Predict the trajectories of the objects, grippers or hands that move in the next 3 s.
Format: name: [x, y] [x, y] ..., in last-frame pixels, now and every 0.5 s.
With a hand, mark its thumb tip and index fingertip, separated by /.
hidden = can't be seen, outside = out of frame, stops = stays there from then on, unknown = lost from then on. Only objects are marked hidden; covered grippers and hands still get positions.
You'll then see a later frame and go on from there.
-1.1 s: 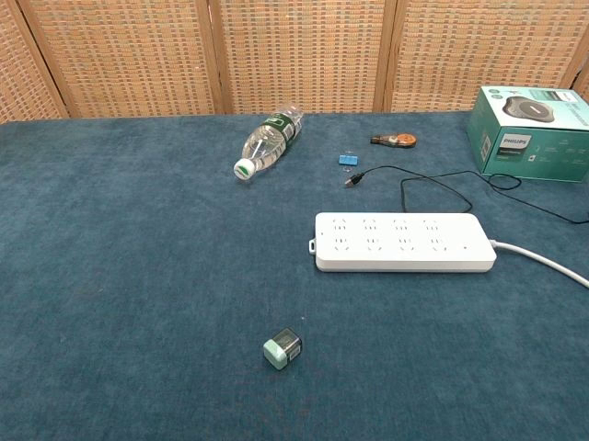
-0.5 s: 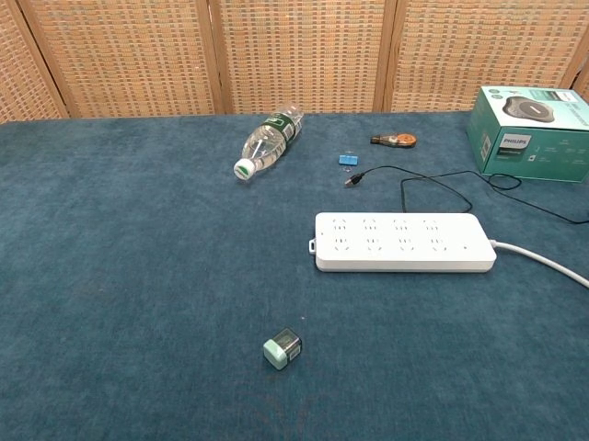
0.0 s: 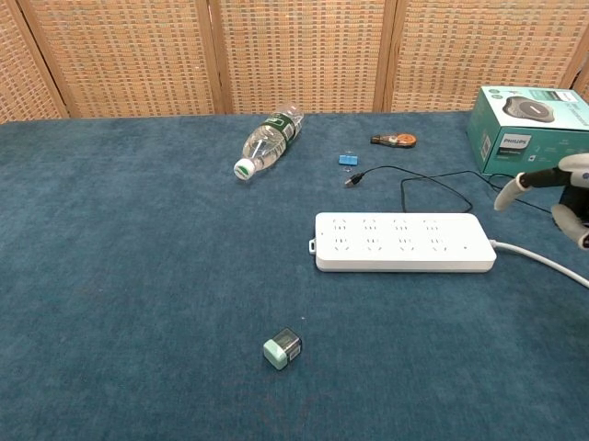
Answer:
five-fingered robot hand: [556, 209]/[499, 207] [514, 222]/[471, 224] [502, 228]/[463, 232] [497, 227]/[461, 231] [493, 225]/[458, 230] [492, 227]/[458, 233] [522, 125]/[474, 132]

